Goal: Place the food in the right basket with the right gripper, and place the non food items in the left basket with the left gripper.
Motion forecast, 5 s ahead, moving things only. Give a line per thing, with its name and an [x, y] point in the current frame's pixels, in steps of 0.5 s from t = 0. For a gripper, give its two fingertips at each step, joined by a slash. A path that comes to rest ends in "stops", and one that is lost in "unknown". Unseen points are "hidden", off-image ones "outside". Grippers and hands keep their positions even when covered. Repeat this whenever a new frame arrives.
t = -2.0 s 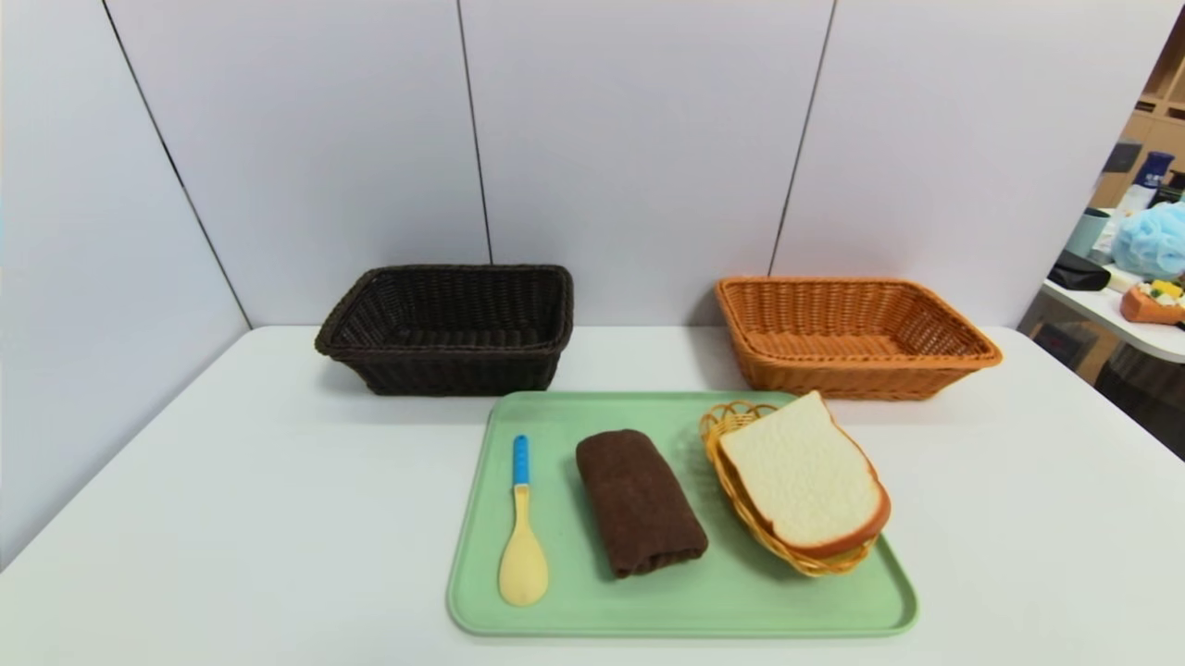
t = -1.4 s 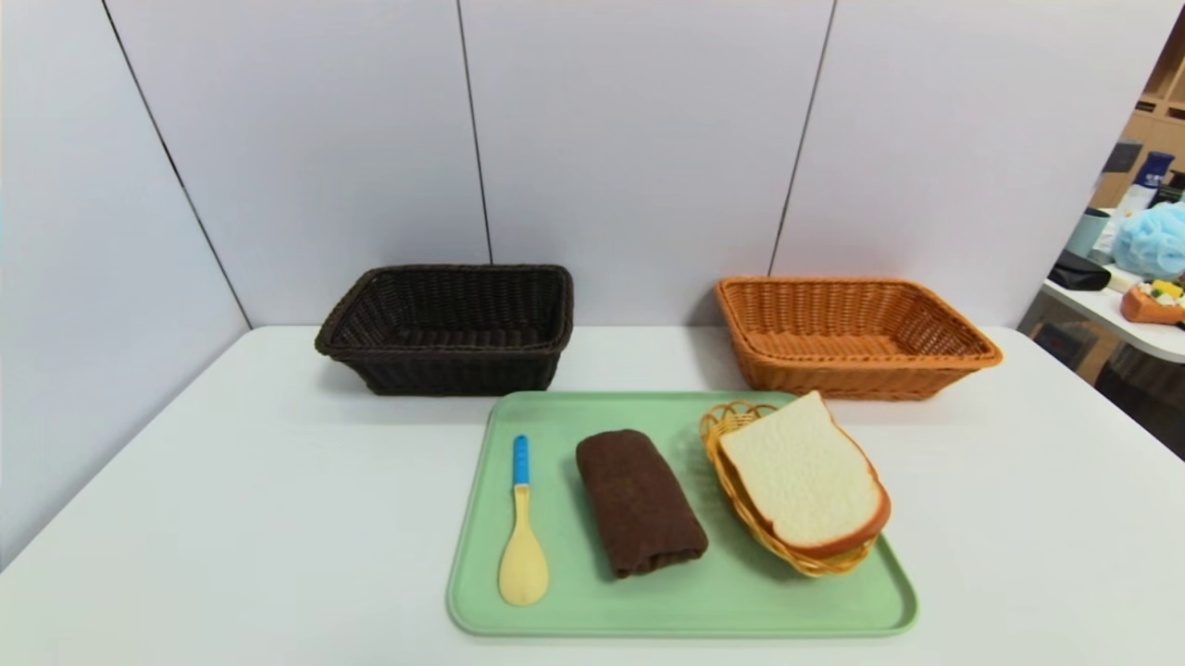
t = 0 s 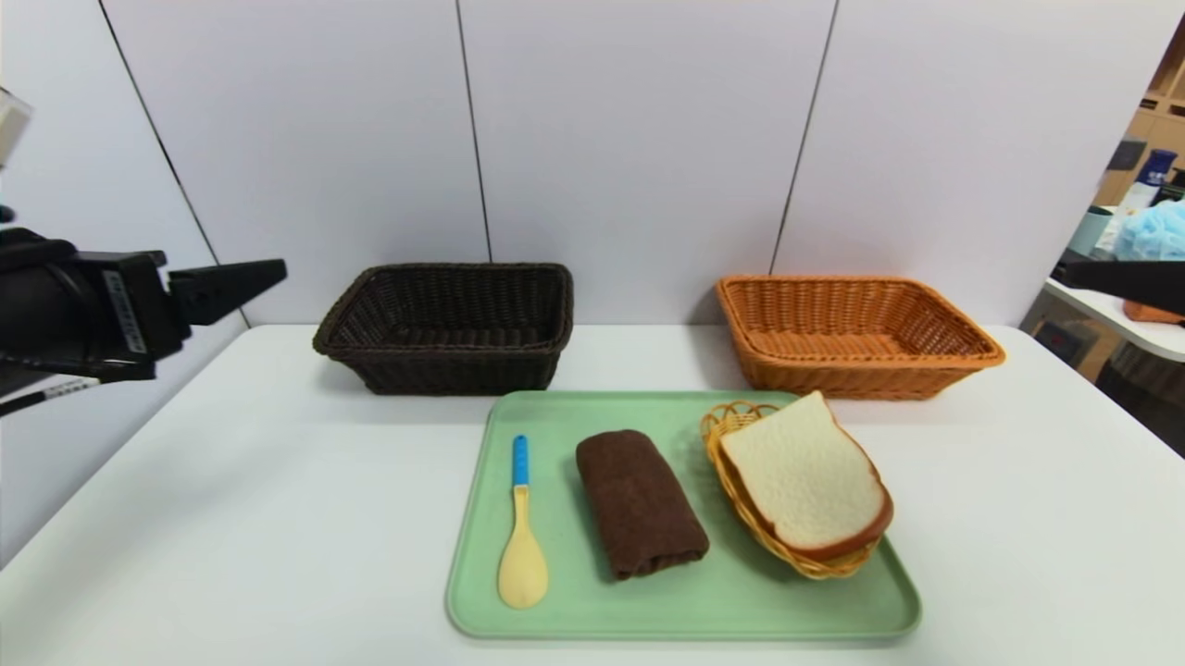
robot's left gripper: [166, 263]/[278, 266] [261, 334]/[362, 339] [273, 340]/[372, 345] [278, 339]/[377, 344] [290, 332]/[387, 336] [298, 333]/[394, 334] [300, 335]/[395, 334] [302, 336]/[396, 335] [307, 326]/[401, 324] stops
robot's right gripper: [1080, 263]/[1172, 283] [900, 348]/[980, 395] [842, 361]/[906, 440] [833, 377]/[902, 452] [827, 404]/[902, 470] [810, 394]/[882, 460] [804, 393]/[873, 462] [798, 386]/[862, 457] [788, 398]/[851, 471] [785, 389]/[845, 464] [782, 389]/[838, 467]

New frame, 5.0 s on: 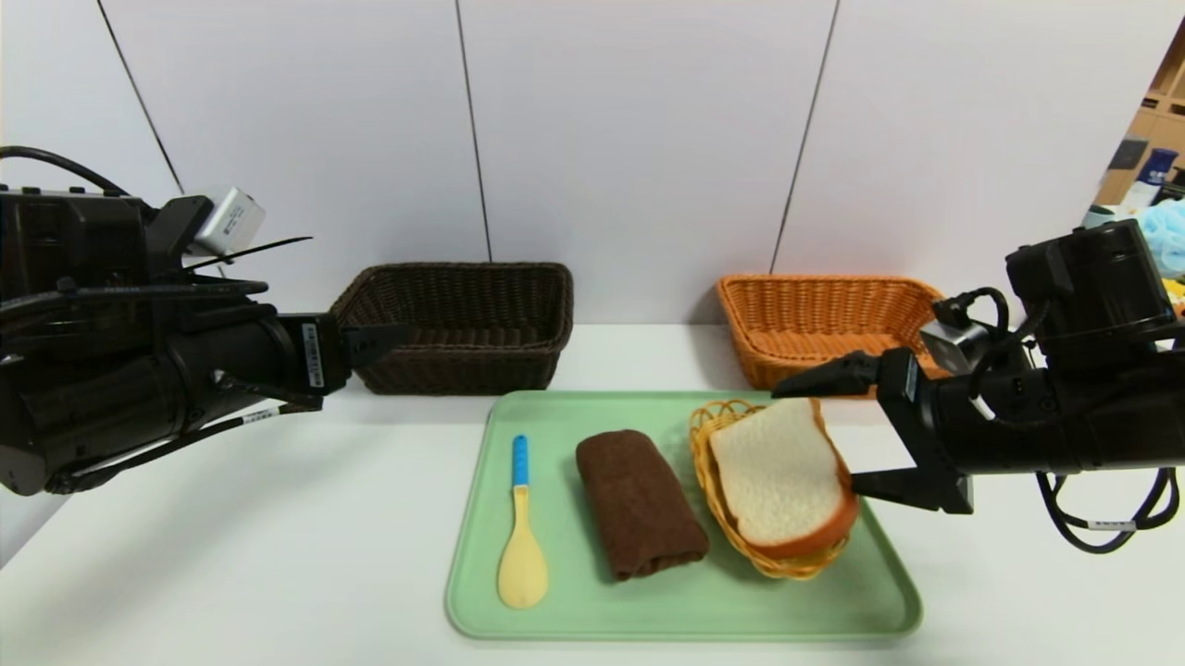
slice of bread: [783, 475] [781, 481] [780, 482] [782, 486] [779, 484] [772, 480] [767, 478] [756, 469] [754, 464] [783, 412] [820, 345]
robot's left gripper: [310, 331]/[403, 329] [309, 330]/[402, 329] [310, 353]/[403, 351] [310, 356]/[403, 354] [311, 356]/[403, 354] [312, 357]/[404, 355] [311, 355]/[404, 353] [311, 354]/[403, 352] [310, 354]/[403, 352] [318, 376]/[409, 372] [332, 395]/[423, 393]
robot's right gripper: [782, 389]/[838, 467] [775, 407]/[832, 485] [768, 402]/[819, 480] [761, 415]/[813, 492] [763, 409]/[815, 486] [763, 399]/[814, 477] [768, 414]/[808, 475] [785, 446]/[788, 450] [785, 444]/[788, 448] [817, 396]/[819, 400] [864, 293]/[867, 297]

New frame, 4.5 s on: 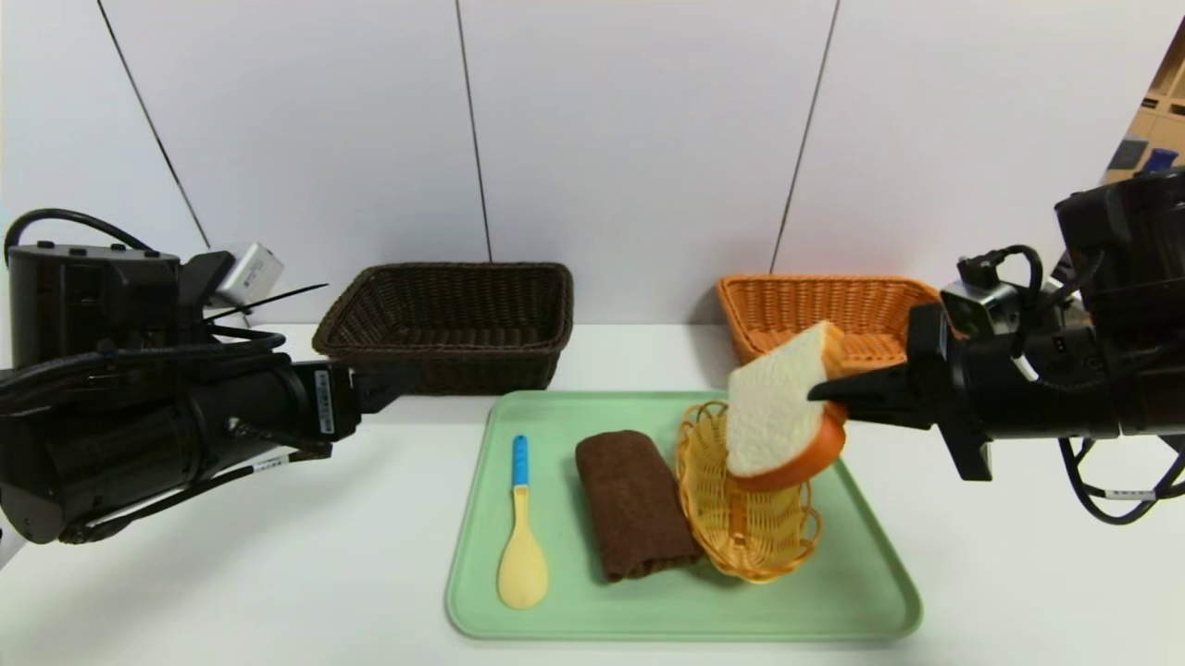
slice of bread: [785, 409] [823, 340] [860, 272] [866, 273] [859, 298] [858, 302] [849, 311] [841, 333] [844, 342] stops
robot's left gripper: [320, 378]/[411, 374] [333, 395]/[423, 393] [335, 392]/[426, 390] [336, 393]/[427, 392] [337, 394]/[427, 393] [340, 395]/[431, 394] [341, 395]/[431, 394] [340, 395]/[430, 394] [345, 396]/[435, 396] [368, 406]/[459, 411] [369, 408]/[460, 416]
robot's right gripper: [820, 391]/[823, 395] [867, 286]/[870, 290] [896, 233]/[898, 237] [891, 265]/[892, 269] [879, 290]/[880, 294] [881, 290]/[882, 293] [877, 272]/[887, 303] [875, 259]/[894, 316] [886, 226]/[913, 301] [835, 205]/[890, 301] [845, 296]/[954, 352]

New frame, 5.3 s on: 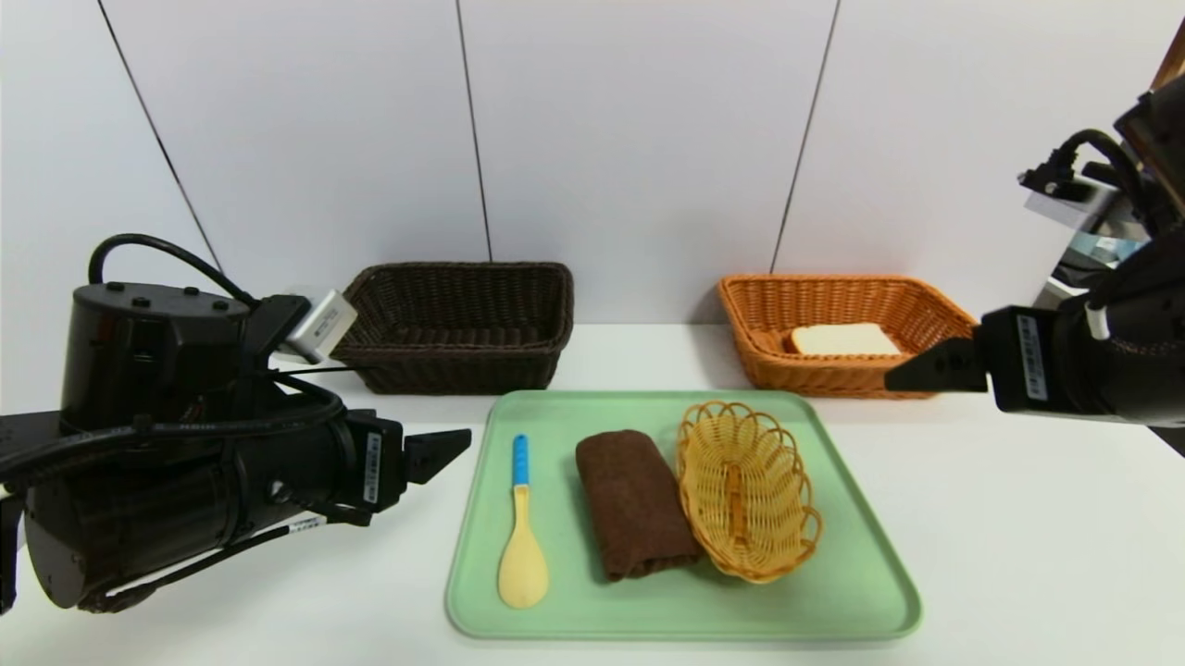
robot's left gripper: [374, 417]/[466, 433] [370, 430]/[472, 462] [429, 441]/[537, 470] [439, 482]/[550, 488] [465, 479]/[572, 472] [479, 496]/[583, 484] [476, 507]/[576, 490] [476, 509]/[575, 494] [481, 511]/[578, 497] [487, 513]/[575, 501] [527, 508]/[539, 506]
robot's right gripper: [895, 364]/[1023, 377] [978, 437]/[1114, 415] [994, 449]/[1132, 426] [999, 462]/[1136, 440] [1004, 470]/[1142, 447] [1014, 479]/[1152, 456] [1017, 482]/[1155, 459] stops

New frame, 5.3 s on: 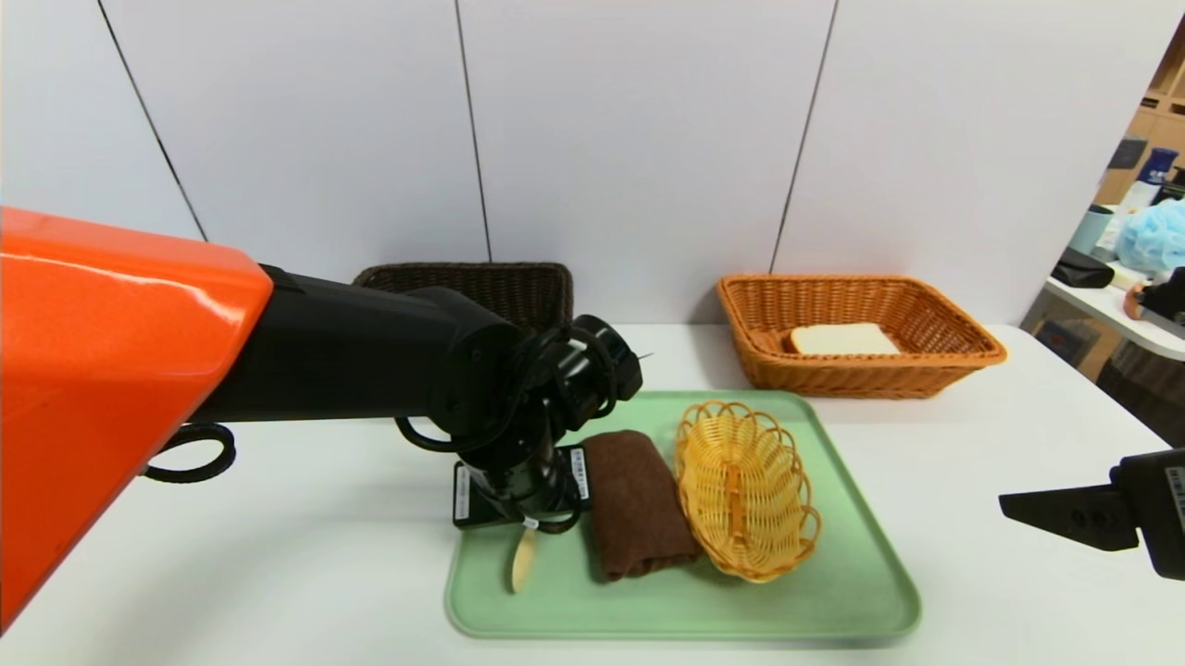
wooden spoon with blue handle: [528, 520] [546, 492] [552, 399] [485, 283] [430, 275] [416, 293] [416, 302] [420, 309] [429, 321] stops
robot's left gripper: [531, 507]/[535, 507] [539, 496]/[543, 496] [602, 390]/[607, 389] [496, 263]/[500, 262] [434, 278]/[437, 277] [419, 292]/[422, 292] [421, 300]/[424, 300] [421, 302]/[424, 302] [402, 304]/[442, 299] [391, 272]/[456, 264] [468, 283]/[555, 255]
robot's right gripper: [1013, 488]/[1151, 466] [1013, 491]/[1151, 469] [1015, 507]/[1153, 484] [1016, 509]/[1154, 486] [1021, 476]/[1162, 458] [1041, 451]/outside [1044, 461]/outside [1042, 463]/outside [1045, 466]/outside [1047, 476]/outside [1056, 482]/outside

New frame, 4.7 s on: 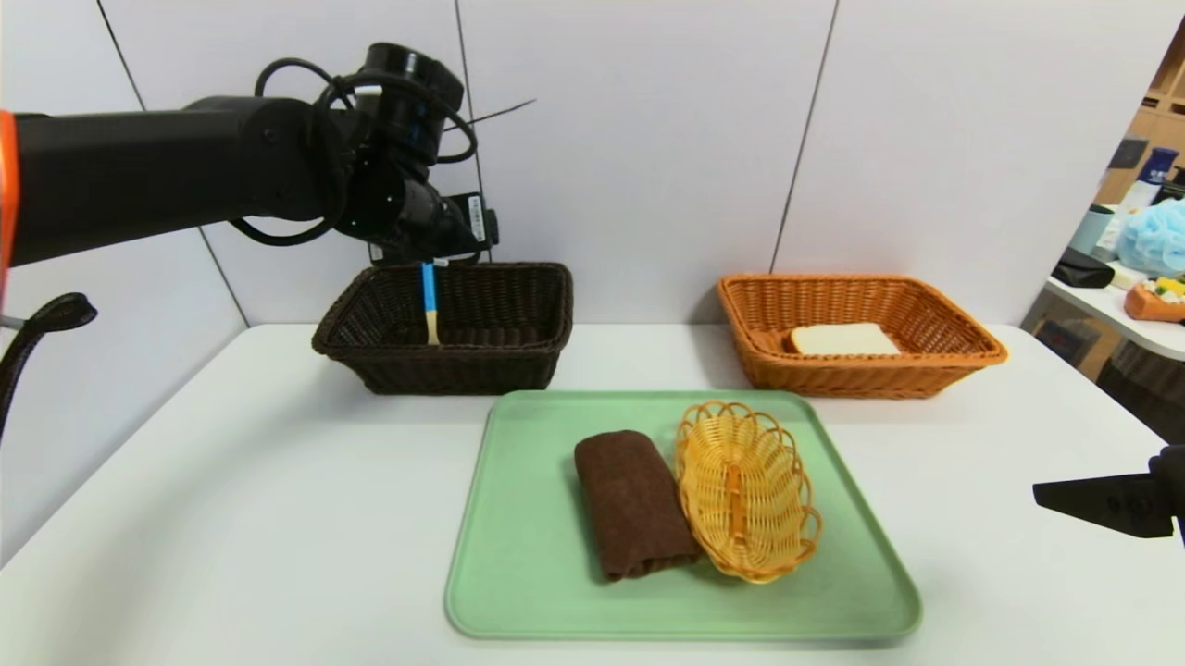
robot's left gripper: [423, 248]/[499, 234] [493, 338]/[589, 305] [535, 471]/[641, 433] [551, 493]/[654, 459] [572, 491]/[669, 456] [574, 496]/[670, 463] [584, 494]/[679, 463] [587, 500]/[682, 471] [573, 494]/[669, 477] [585, 494]/[680, 477] [585, 496]/[679, 480]
robot's right gripper: [1048, 479]/outside [1066, 489]/outside [1083, 492]/outside [1105, 504]/outside [1114, 518]/outside [1120, 522]/outside [1122, 533]/outside [1123, 532]/outside [1121, 534]/outside stops

